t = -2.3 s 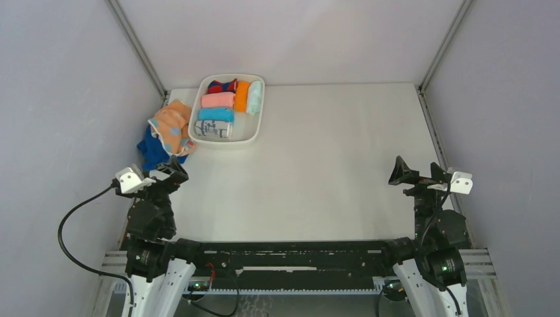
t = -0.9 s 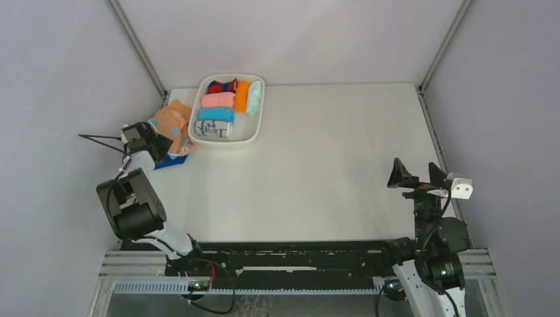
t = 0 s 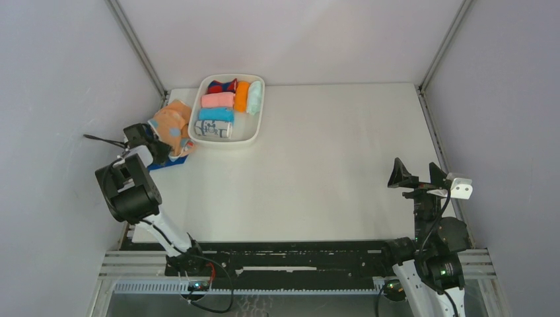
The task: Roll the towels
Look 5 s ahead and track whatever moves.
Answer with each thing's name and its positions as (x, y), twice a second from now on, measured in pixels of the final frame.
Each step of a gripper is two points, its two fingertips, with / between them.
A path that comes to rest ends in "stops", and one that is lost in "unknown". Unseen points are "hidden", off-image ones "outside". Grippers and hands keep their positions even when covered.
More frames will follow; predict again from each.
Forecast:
orange polka-dot towel: (173, 128) (183, 125) (199, 121) (312, 134) (308, 152) (302, 166) (297, 176) (294, 186) (299, 190) stops
robot's left gripper: (169, 156)/(171, 150) (149, 114)/(149, 114) (197, 53)/(197, 53) (293, 114)/(294, 114) (250, 168)/(264, 166) (263, 183)/(276, 182) (270, 183)/(280, 182) (257, 176)/(267, 175) (259, 166)/(273, 167) (266, 195)/(280, 199) (268, 199)/(282, 204)
robot's right gripper: (398, 157)/(430, 162) (398, 158)/(430, 162) (395, 158)/(427, 161) (390, 160)/(422, 161) (359, 159)/(386, 153) (330, 172)/(349, 171) (311, 161)/(324, 162) (293, 204)/(305, 202) (326, 187)/(341, 188) (348, 202)/(357, 204) (345, 209)/(353, 210)

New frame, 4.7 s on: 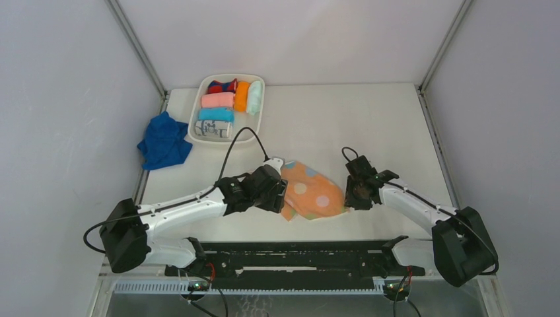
orange polka-dot towel: (299, 190) (299, 190) (298, 187) (294, 184) (297, 182) (304, 179) (305, 178) (304, 179) (304, 179) (300, 175) (288, 164)
robot's left gripper: (268, 199)/(283, 204) (267, 200)/(282, 205) (272, 208)/(288, 217) (282, 205)/(299, 214) (267, 193)/(267, 193) (215, 164)/(225, 166) (220, 183)/(240, 183) (236, 186)/(247, 178) (246, 186)/(253, 180) (242, 174)/(242, 174) (212, 140)/(212, 140)
robot's right gripper: (347, 206)/(355, 208) (344, 209)/(352, 210) (344, 202)/(345, 202) (339, 185)/(340, 185) (357, 170)/(358, 170) (370, 158)/(370, 158) (369, 165)/(369, 166) (366, 169)/(366, 169) (366, 168)/(366, 169) (371, 168)/(371, 168) (379, 139)/(380, 139)

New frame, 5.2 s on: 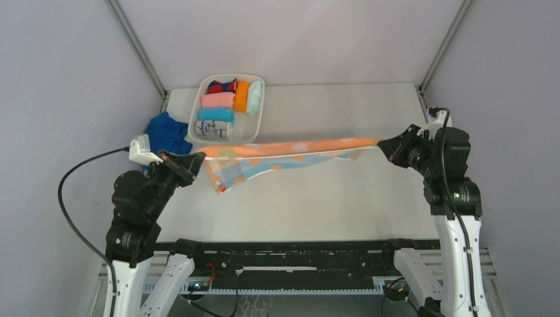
orange polka-dot towel: (282, 158) (290, 190) (294, 195) (296, 180) (297, 180) (297, 183) (297, 186) (297, 186) (296, 186) (294, 187) (292, 188)
robot's left gripper: (203, 152)/(203, 152) (211, 175)/(211, 175) (230, 175)/(230, 175) (229, 162)/(229, 162) (228, 164)/(228, 164) (229, 185)/(229, 185) (234, 200)/(234, 200) (234, 200)/(234, 199) (229, 203)/(234, 199) (222, 207)/(230, 199) (225, 197)/(233, 191)
robot's right gripper: (381, 143)/(381, 143) (380, 166)/(381, 167) (366, 174)/(367, 174) (366, 152)/(366, 152) (366, 155)/(366, 155) (370, 171)/(370, 172) (369, 191)/(369, 192) (368, 191)/(369, 191) (367, 189)/(372, 192) (365, 184)/(372, 189) (352, 178)/(358, 182)

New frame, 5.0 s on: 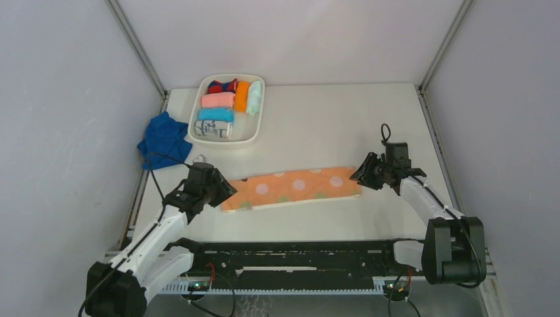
robot's left gripper: (227, 195)/(235, 190) (224, 196)/(228, 192) (224, 191)/(232, 184) (229, 183)/(233, 179) (228, 179)/(231, 175) (225, 172)/(233, 164) (233, 193)/(240, 187) (231, 194)/(239, 187) (216, 186)/(232, 175) (200, 180)/(221, 172) (199, 180)/(220, 172)
robot's right gripper: (351, 178)/(357, 182) (352, 186)/(357, 190) (352, 176)/(357, 181) (347, 165)/(351, 170) (351, 162)/(354, 167) (350, 160)/(355, 165) (345, 180)/(351, 185) (349, 182)/(355, 187) (356, 170)/(366, 173) (354, 176)/(363, 178) (354, 181)/(360, 181)

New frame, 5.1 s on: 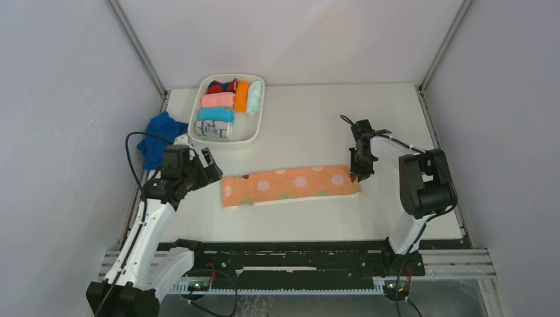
orange polka-dot towel: (292, 186) (303, 181) (311, 177) (304, 179) (301, 178) (301, 178) (299, 177) (297, 179) stops
robot's left gripper: (199, 180)/(220, 172) (208, 185)/(227, 177) (224, 188)/(241, 177) (236, 182)/(250, 170) (246, 181)/(255, 173) (260, 179)/(264, 176) (260, 186)/(262, 184) stops
robot's right gripper: (354, 181)/(358, 181) (378, 167)/(378, 167) (357, 155)/(357, 155) (323, 157)/(323, 157) (307, 163)/(308, 163) (302, 167)/(302, 167) (291, 167)/(291, 166) (278, 174)/(278, 174) (273, 181)/(273, 180) (269, 180)/(270, 180) (268, 184)/(270, 183)

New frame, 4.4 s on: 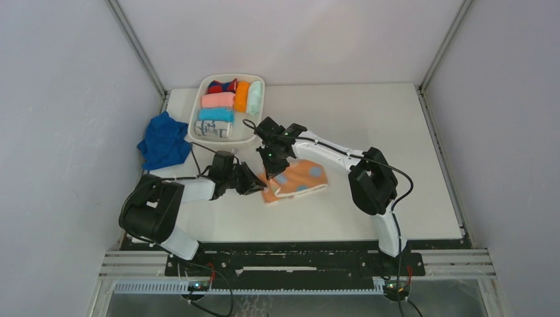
robot's left gripper: (264, 187)/(266, 185) (264, 187)/(266, 185) (264, 187)/(266, 186) (263, 188)/(265, 186) (263, 188)/(265, 186) (263, 188)/(265, 186) (263, 188)/(265, 186) (257, 190)/(263, 185) (236, 182)/(249, 173) (268, 186)/(275, 183) (259, 198)/(262, 196)
robot's right gripper: (269, 178)/(269, 178) (270, 184)/(271, 184) (274, 180)/(283, 177) (315, 184)/(325, 182) (315, 176)/(326, 174) (318, 178)/(328, 176) (328, 172)/(338, 172) (323, 164)/(334, 163) (319, 170)/(329, 170) (309, 172)/(316, 173) (312, 181)/(316, 184)

